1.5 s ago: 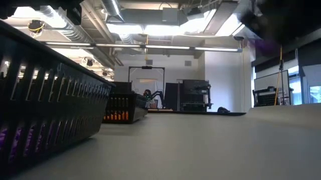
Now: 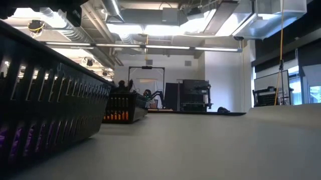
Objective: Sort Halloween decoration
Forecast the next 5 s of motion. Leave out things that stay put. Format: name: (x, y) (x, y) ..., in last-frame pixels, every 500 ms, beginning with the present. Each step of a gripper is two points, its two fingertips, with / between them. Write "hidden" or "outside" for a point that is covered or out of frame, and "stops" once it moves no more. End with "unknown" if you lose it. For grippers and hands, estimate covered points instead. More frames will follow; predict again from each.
robot's left gripper: outside outside outside outside outside outside (78, 24)/(78, 24) (76, 21)/(76, 21) stops
robot's right gripper: outside outside (271, 34)/(265, 41) (258, 22)/(253, 27) (239, 13)/(234, 18) (255, 20)/(252, 24) (251, 42)/(248, 44) (246, 56)/(245, 58) stops

